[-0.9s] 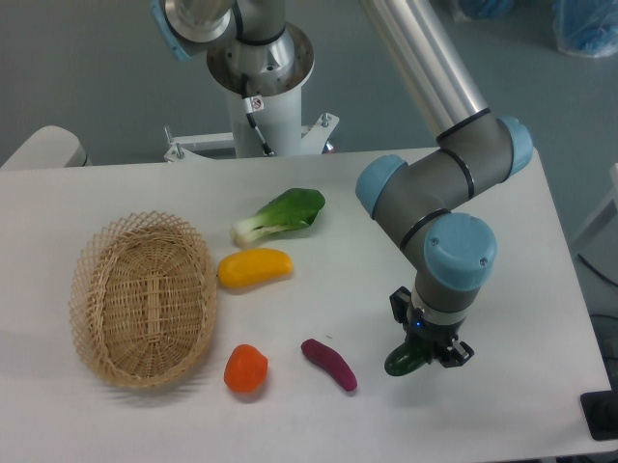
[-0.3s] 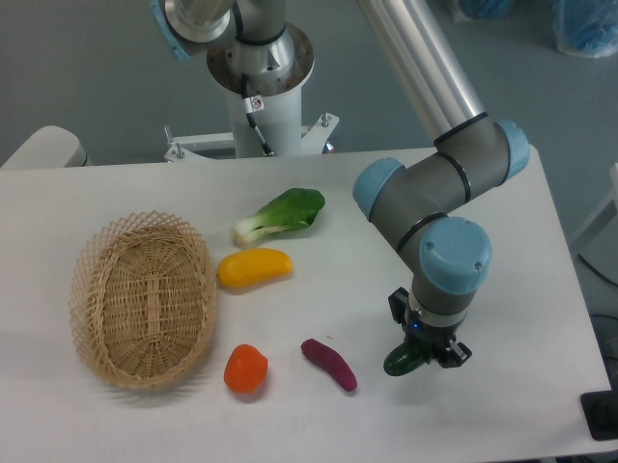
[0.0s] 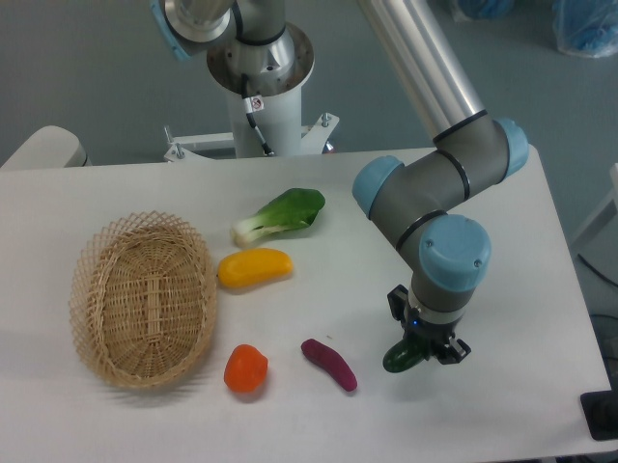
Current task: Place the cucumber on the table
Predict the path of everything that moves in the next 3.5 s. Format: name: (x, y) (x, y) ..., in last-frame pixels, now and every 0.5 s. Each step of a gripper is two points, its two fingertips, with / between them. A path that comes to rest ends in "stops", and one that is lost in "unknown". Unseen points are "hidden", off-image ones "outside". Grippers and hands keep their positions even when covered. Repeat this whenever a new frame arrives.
dark green cucumber: (411, 351) (405, 333) (393, 329) (380, 337) stops
gripper: (423, 349)/(419, 345) (420, 324)/(416, 320) (404, 321)/(399, 318) (399, 337)/(375, 324) (422, 337)/(374, 313) (439, 346)/(394, 311) (441, 358)/(398, 320) (440, 360)/(397, 321)

